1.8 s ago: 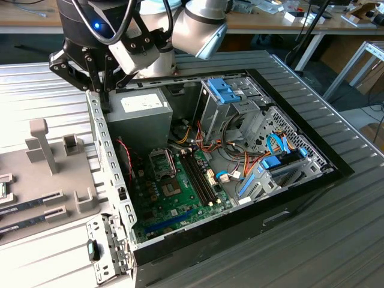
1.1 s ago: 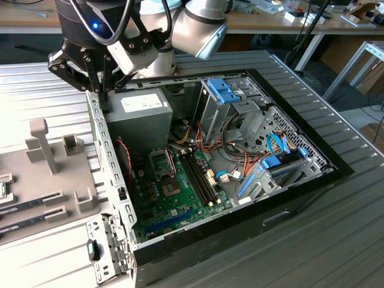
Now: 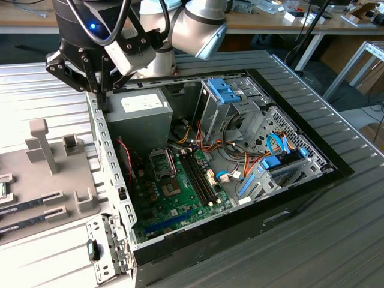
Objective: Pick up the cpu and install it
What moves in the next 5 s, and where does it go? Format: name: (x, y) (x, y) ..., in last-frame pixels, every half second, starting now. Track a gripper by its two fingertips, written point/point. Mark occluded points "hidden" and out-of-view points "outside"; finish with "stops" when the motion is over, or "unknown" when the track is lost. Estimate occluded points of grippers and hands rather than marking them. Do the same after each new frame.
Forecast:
gripper: (103, 105)/(102, 105) (102, 105)/(102, 105) (101, 105)/(101, 105) (101, 105)/(100, 105) (100, 105)/(99, 105) (99, 105)/(99, 105) (98, 106)/(98, 106) (97, 106)/(97, 106) stops

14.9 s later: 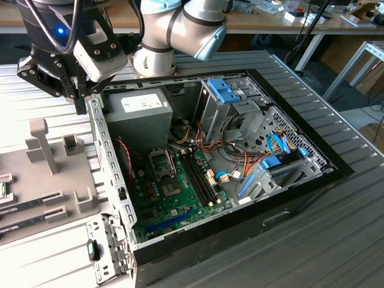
gripper: (82, 110)/(82, 110) (82, 110)/(82, 110) (80, 110)/(80, 110) (79, 111)/(79, 111) (78, 111)/(77, 111) (77, 111)/(76, 111) (76, 111)/(75, 111) (75, 112)/(74, 112) stops

